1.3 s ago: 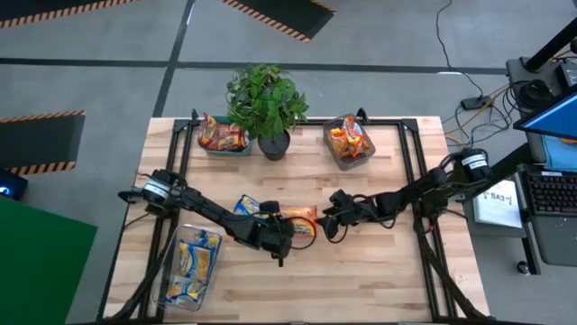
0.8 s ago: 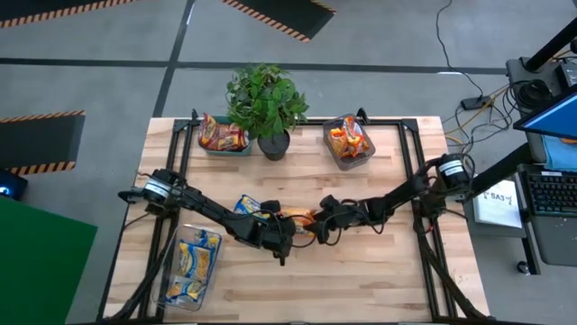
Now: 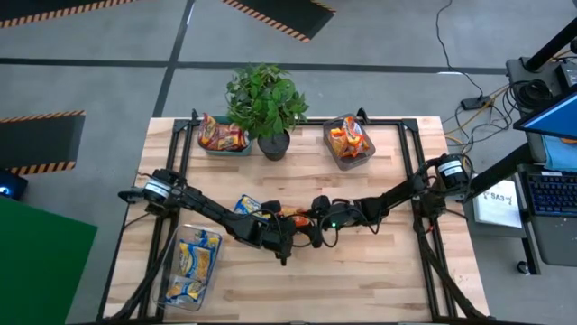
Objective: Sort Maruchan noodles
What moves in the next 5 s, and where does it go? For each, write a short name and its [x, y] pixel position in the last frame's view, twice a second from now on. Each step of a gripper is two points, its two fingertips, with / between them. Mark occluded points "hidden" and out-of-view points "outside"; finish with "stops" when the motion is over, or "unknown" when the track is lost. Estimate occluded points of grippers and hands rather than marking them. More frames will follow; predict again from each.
orange noodle packet: [296, 220] [295, 220] [295, 220] [294, 219] [320, 187] [346, 155] [368, 133] [369, 146] [363, 148] [356, 146] [354, 145]
robot's left gripper: [291, 222]/[292, 227] [291, 222]/[292, 227] [291, 222]/[292, 226] [287, 216]/[288, 220] [290, 207]/[291, 212] [286, 207]/[287, 212] [274, 198]/[275, 203] stops
robot's right gripper: [294, 228]/[298, 217] [294, 228]/[298, 217] [295, 224]/[296, 221] [300, 218]/[300, 218] [318, 193]/[318, 193] [341, 152]/[341, 152] [373, 123]/[373, 123] [373, 140]/[373, 140] [373, 136]/[373, 136] [352, 136]/[352, 136] [344, 132]/[344, 132]

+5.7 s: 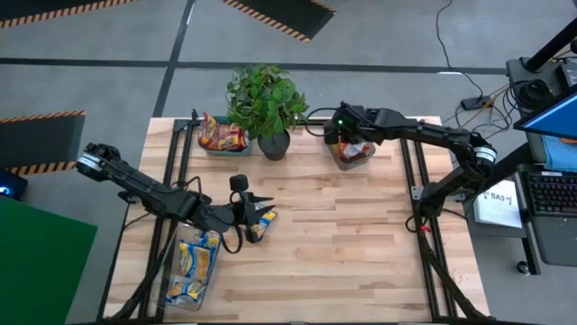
blue and yellow noodle packet: [255, 217] [255, 217] [255, 217] [255, 217] [255, 217] [255, 217] [255, 217] [256, 217] [257, 217] [276, 223] [292, 228]
robot's left gripper: [274, 199]/[275, 204] [274, 199]/[275, 204] [274, 199]/[275, 204] [274, 199]/[275, 204] [274, 199]/[275, 204] [274, 199]/[275, 204] [274, 196]/[276, 201] [277, 212]/[279, 216] [251, 216]/[252, 220] [287, 225]/[288, 230] [300, 228]/[300, 232]
robot's right gripper: [344, 135]/[344, 135] [346, 134]/[346, 134] [343, 132]/[351, 131] [350, 131]/[355, 130] [353, 144]/[354, 144] [350, 140]/[351, 139] [353, 142]/[362, 137] [355, 164]/[363, 154] [350, 184]/[355, 173] [342, 192]/[347, 181] [331, 211]/[335, 200]

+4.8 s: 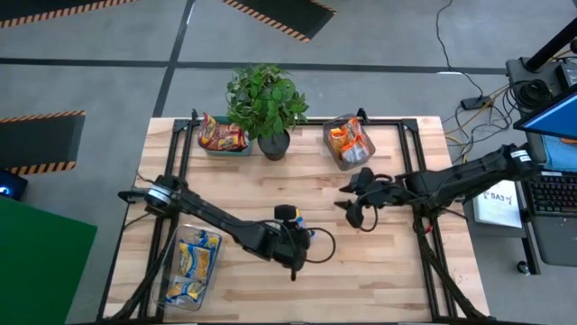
robot's left gripper: [303, 228]/[303, 233] [295, 237]/[295, 242] [281, 233]/[282, 238] [276, 222]/[279, 232] [270, 220]/[273, 232] [272, 223]/[275, 232] [274, 226]/[275, 226] [278, 221]/[278, 223] [278, 236]/[278, 239] stops
robot's right gripper: [335, 202]/[339, 191] [331, 229]/[331, 217] [311, 239]/[310, 228] [307, 239]/[307, 234] [307, 238]/[306, 235] [307, 238]/[306, 235] [306, 236]/[307, 233] [310, 229]/[314, 220] [305, 233]/[313, 221] [303, 228]/[311, 217] [295, 230]/[302, 219]

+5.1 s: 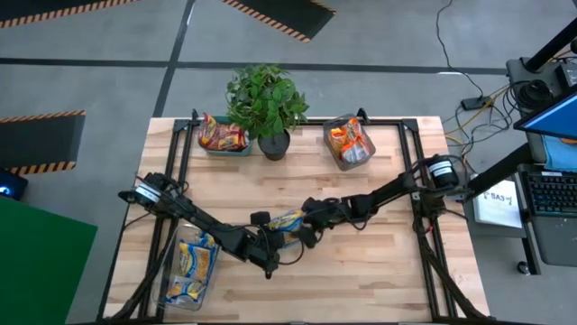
blue and yellow noodle packet: [288, 227] [285, 230] [282, 232] [279, 227] [255, 226] [225, 234] [203, 251] [198, 257] stops
robot's left gripper: [278, 236]/[279, 238] [279, 235]/[279, 238] [271, 226]/[271, 228] [250, 199]/[251, 202] [227, 175]/[229, 177] [206, 153]/[208, 155] [205, 152]/[207, 154] [208, 156]/[211, 158] [218, 166]/[220, 168] [225, 176]/[227, 178] [229, 182]/[230, 184]
robot's right gripper: [291, 234]/[297, 223] [287, 235]/[289, 228] [288, 230]/[288, 230] [279, 225]/[279, 225] [258, 223]/[258, 223] [227, 232]/[227, 232] [203, 248]/[203, 248] [199, 253]/[199, 253] [204, 254]/[203, 249] [215, 253]/[213, 244] [240, 259]/[236, 251]

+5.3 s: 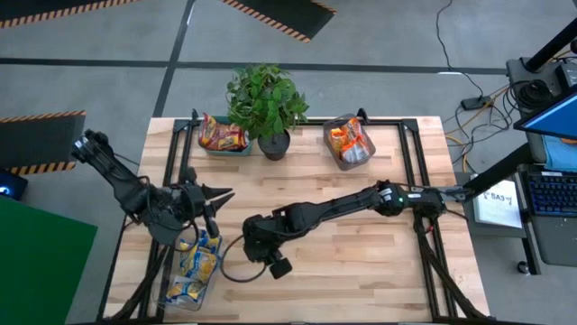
robot's left gripper: [233, 190]/[234, 193] [237, 198]/[238, 200] [245, 242]/[245, 245] [205, 248]/[206, 251] [199, 249]/[199, 252] [190, 263]/[191, 265] [202, 256]/[203, 258] [203, 254]/[204, 257] [243, 255]/[243, 258] [281, 258]/[280, 260] [264, 207]/[263, 210]
robot's right gripper: [256, 261]/[252, 253] [277, 262]/[274, 254] [297, 247]/[294, 238] [302, 242]/[300, 233] [302, 241]/[300, 232] [302, 241]/[300, 232] [302, 241]/[300, 232] [302, 241]/[300, 232] [309, 240]/[306, 231] [333, 212]/[332, 203] [354, 192]/[354, 183]

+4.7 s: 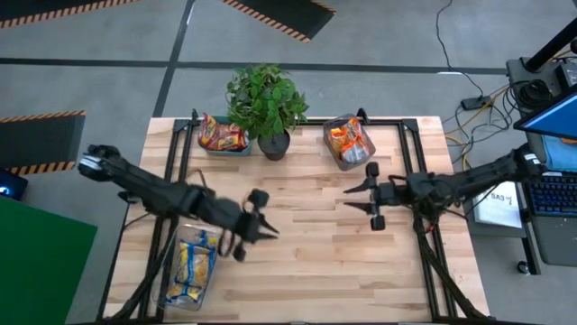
robot's left gripper: [280, 237]/[278, 239] [251, 197]/[250, 200] [235, 190]/[234, 193] [225, 191]/[225, 194] [226, 193]/[226, 196] [226, 178]/[226, 180] stops
robot's right gripper: [343, 203]/[342, 194] [359, 185]/[360, 177] [365, 169]/[368, 162] [370, 175]/[372, 168] stops

